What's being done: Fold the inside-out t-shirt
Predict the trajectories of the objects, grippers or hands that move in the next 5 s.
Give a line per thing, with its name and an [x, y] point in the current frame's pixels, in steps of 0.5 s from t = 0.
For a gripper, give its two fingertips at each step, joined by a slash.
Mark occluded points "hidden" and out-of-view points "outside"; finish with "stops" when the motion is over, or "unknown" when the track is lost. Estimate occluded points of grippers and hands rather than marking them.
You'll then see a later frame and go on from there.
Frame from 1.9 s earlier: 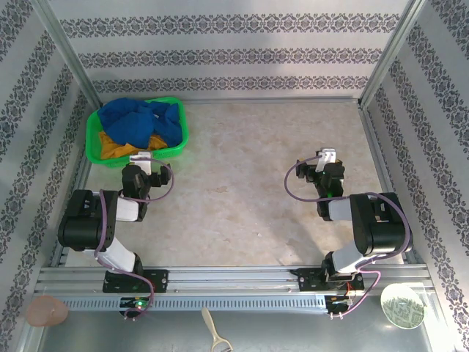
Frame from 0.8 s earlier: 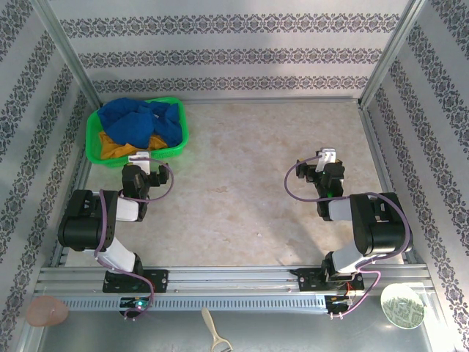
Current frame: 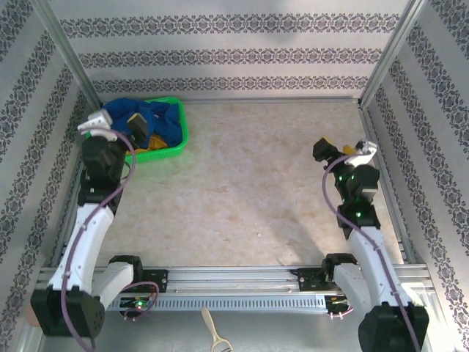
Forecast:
green plastic basket: [137, 131] [137, 131] [200, 136] [262, 141] [287, 143] [290, 142] [310, 137] [328, 135] [336, 133] stops
blue t-shirt: [140, 122] [140, 122] [205, 128] [269, 133] [294, 136] [296, 134] [314, 128] [332, 128] [339, 128] [339, 128] [315, 122]
orange garment: [132, 142] [132, 142] [192, 145] [252, 148] [273, 147] [277, 147] [299, 142] [320, 138] [328, 136] stops
robot's left gripper: [111, 127]/[138, 117] [164, 128]/[188, 121] [193, 121]/[215, 115] [289, 154]/[311, 158] [210, 145]/[232, 138] [230, 150]/[250, 143] [268, 133]/[287, 126] [284, 136]/[302, 130] [240, 131]/[260, 124] [224, 166]/[243, 160] [224, 168]/[242, 162]
robot's right gripper: [323, 137]/[344, 147] [295, 158]/[315, 170] [302, 156]/[322, 169] [311, 153]/[331, 167] [310, 159]/[329, 173] [310, 162]/[329, 175] [312, 167]/[331, 181] [316, 153]/[336, 168] [330, 121]/[348, 139] [332, 115]/[348, 131] [334, 113]/[334, 114]

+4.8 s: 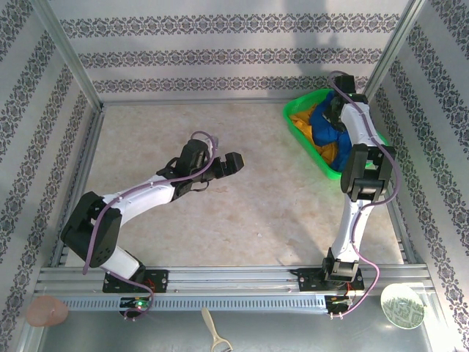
blue t-shirt: [339, 128] [279, 113] [229, 108] [224, 143] [220, 172] [220, 172] [224, 153] [229, 141] [241, 161] [249, 180] [249, 181]
robot's left gripper: [223, 168]/[242, 161] [217, 162]/[235, 155] [186, 152]/[202, 142] [180, 165]/[197, 154] [145, 167]/[162, 152] [144, 168]/[160, 152] [147, 168]/[162, 153] [169, 168]/[184, 155] [184, 187]/[200, 176] [185, 179]/[204, 169] [191, 182]/[202, 177]
robot's right gripper: [335, 122]/[337, 124] [319, 54]/[319, 55] [259, 89]/[264, 91] [253, 159]/[269, 162] [193, 172]/[211, 165] [194, 164]/[199, 161] [210, 101]/[211, 101] [243, 72]/[243, 72] [280, 121]/[280, 121] [310, 166]/[311, 166] [309, 166]/[310, 166]

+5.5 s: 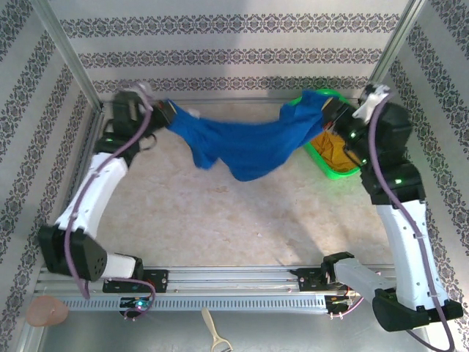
blue t-shirt: [251, 139] [258, 142] [284, 170] [291, 180] [290, 184] [289, 184] [284, 179] [278, 174] [268, 173] [255, 176] [237, 180]
robot's left gripper: [173, 110]/[173, 110] [154, 111]/[154, 111] [157, 137]/[158, 136] [203, 187]/[215, 183] [242, 210]/[256, 212] [252, 207]/[265, 209] [252, 210]/[266, 212] [256, 198]/[257, 198] [155, 84]/[156, 84] [135, 110]/[136, 110] [156, 139]/[156, 139]
robot's right gripper: [327, 102]/[328, 102] [333, 85]/[333, 85] [325, 88]/[325, 89] [320, 103]/[321, 103] [325, 113]/[325, 113] [323, 116]/[324, 116] [323, 116]/[324, 116] [325, 113]/[325, 113] [348, 63]/[348, 63] [375, 67]/[375, 67] [280, 74]/[280, 74]

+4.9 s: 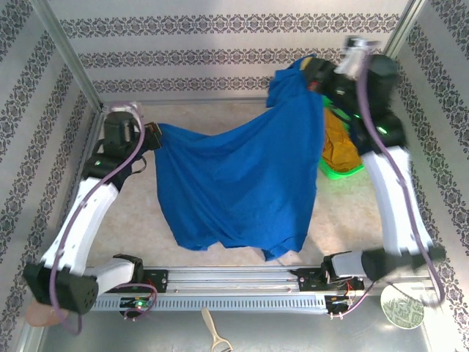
blue t-shirt: [244, 177] [222, 169] [215, 160] [216, 164] [216, 171] [211, 174] [205, 177] [199, 179] [196, 186] [196, 186] [202, 184]
robot's left gripper: [155, 128]/[155, 128] [146, 138]/[154, 134] [147, 148]/[166, 136] [160, 162]/[176, 149] [160, 195]/[173, 178] [179, 151]/[196, 138] [204, 141]/[222, 132] [173, 148]/[188, 134] [169, 143]/[184, 129] [213, 147]/[231, 138] [236, 143]/[253, 134]
robot's right gripper: [305, 62]/[305, 62] [235, 74]/[249, 78] [239, 142]/[256, 145] [265, 166]/[277, 174] [261, 146]/[273, 154] [263, 146]/[276, 153] [259, 181]/[268, 186] [262, 156]/[271, 162] [245, 149]/[260, 153] [247, 222]/[264, 222] [246, 225]/[256, 226]

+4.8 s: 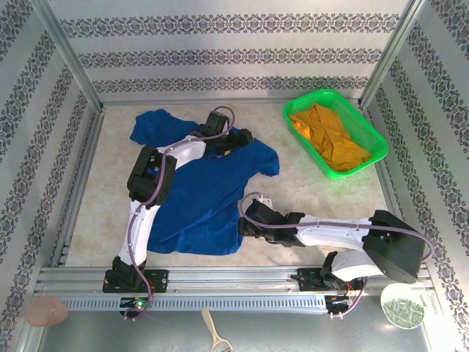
blue t-shirt: [196, 186] [209, 181] [222, 175] stops
robot's left gripper: [231, 149]/[249, 140] [245, 134]/[262, 125] [251, 124]/[265, 113] [216, 122]/[237, 116] [180, 201]/[201, 196] [176, 209]/[197, 205] [206, 221]/[229, 223] [205, 219]/[229, 221] [173, 209]/[197, 208] [185, 215]/[209, 218] [228, 226]/[248, 241]
robot's right gripper: [242, 225]/[258, 225] [262, 216]/[263, 216] [292, 219]/[299, 223] [274, 220]/[287, 222] [246, 220]/[257, 221] [236, 228]/[237, 228] [256, 199]/[257, 199] [265, 209]/[276, 212] [242, 226]/[254, 226] [238, 232]/[248, 231] [281, 201]/[294, 207]

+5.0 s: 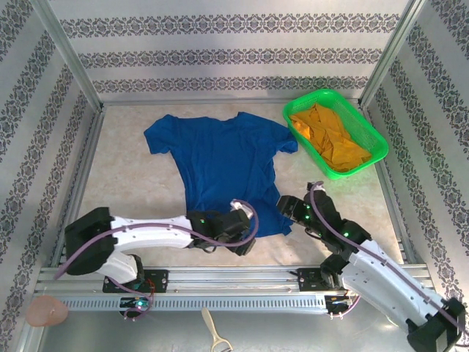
robot's left gripper: [227, 225]/[248, 241] [239, 233]/[248, 241] [237, 234]/[246, 242] [242, 233]/[242, 233] [240, 218]/[240, 218] [243, 208]/[243, 208] [249, 201]/[249, 201] [255, 193]/[255, 193] [271, 192]/[271, 192] [278, 192]/[279, 192] [283, 198]/[283, 198]
robot's right gripper: [280, 201]/[293, 207] [282, 202]/[296, 211] [281, 202]/[294, 211] [279, 203]/[291, 212] [262, 218]/[273, 224] [250, 227]/[261, 230] [245, 228]/[245, 228] [244, 199]/[244, 199] [245, 189]/[245, 189] [233, 210]/[234, 210] [229, 181]/[234, 183]

